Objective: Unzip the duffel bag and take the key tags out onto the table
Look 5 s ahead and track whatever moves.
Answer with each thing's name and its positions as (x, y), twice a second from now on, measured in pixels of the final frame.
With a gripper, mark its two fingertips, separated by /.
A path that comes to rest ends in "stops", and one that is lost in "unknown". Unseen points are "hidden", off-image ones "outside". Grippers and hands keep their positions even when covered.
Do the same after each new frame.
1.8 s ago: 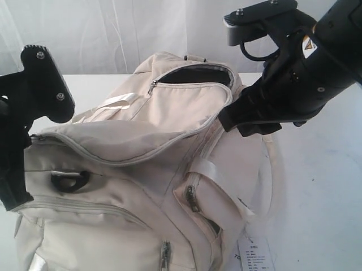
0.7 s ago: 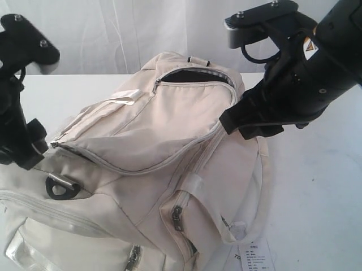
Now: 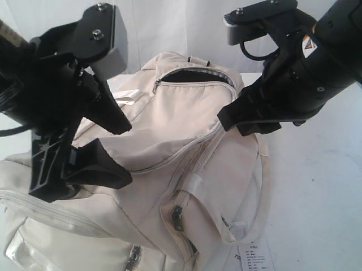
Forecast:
robot's left gripper: (124, 131)/(129, 182) (146, 143)/(150, 156) (127, 114)/(130, 117) (10, 93)/(15, 95) outside/(11, 114) outside (12, 141)/(15, 142) (39, 137)/(41, 137) (54, 150)/(56, 150) stops
robot's right gripper: (238, 129)/(263, 119) (239, 131)/(265, 121) (241, 134)/(266, 123) (242, 135)/(268, 124) (241, 134)/(267, 123) (238, 148)/(262, 137) (194, 68)/(204, 65) (176, 182)/(176, 181) (154, 166)/(154, 166) (145, 132)/(160, 122) (142, 157)/(167, 140)

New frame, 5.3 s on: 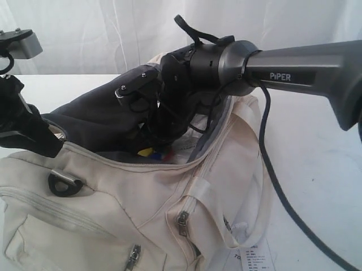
ring of colourful key tags: (156, 147) (161, 128) (172, 105) (214, 118) (278, 154) (272, 197) (267, 208) stops
robot's left gripper: (57, 150)/(59, 150) (57, 150)/(59, 150) (57, 150)/(59, 150) (57, 150)/(59, 151) (58, 149)/(60, 149) (58, 149)/(60, 149) (58, 148)/(60, 149) (58, 148)/(60, 149) (58, 148)/(60, 149) (58, 148)/(60, 149) (30, 137)/(32, 138)
robot's right gripper: (155, 150)/(164, 143) (168, 113)/(173, 109) (173, 92)/(178, 88) (258, 70)/(265, 65) (322, 134)/(330, 130) (292, 179)/(298, 176) (276, 208)/(281, 204) (267, 214)/(283, 200) (272, 205)/(294, 188) (282, 179)/(282, 179) (304, 180)/(304, 180)

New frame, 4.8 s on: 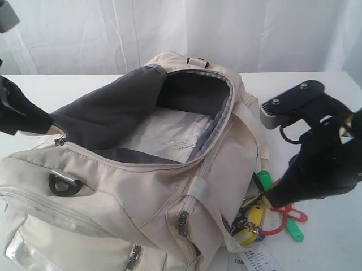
robot's left gripper: (47, 124)/(49, 125) outside outside outside outside outside outside outside outside outside outside
robot's right gripper: (289, 187)/(289, 187) (327, 163)/(327, 163) (325, 142)/(325, 142) (321, 137)/(321, 137) stops

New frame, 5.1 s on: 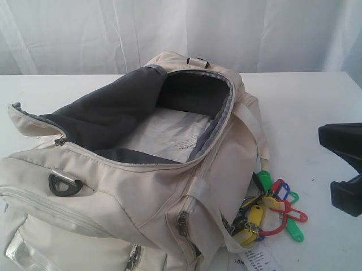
robot's right gripper: (320, 137)/(320, 137) (320, 137)/(320, 137) (320, 137)/(320, 137) (320, 137)/(320, 137) (320, 137)/(320, 137) (320, 137)/(320, 137) (320, 137)/(320, 137) (320, 137)/(320, 137) (332, 131)/(332, 131) outside outside

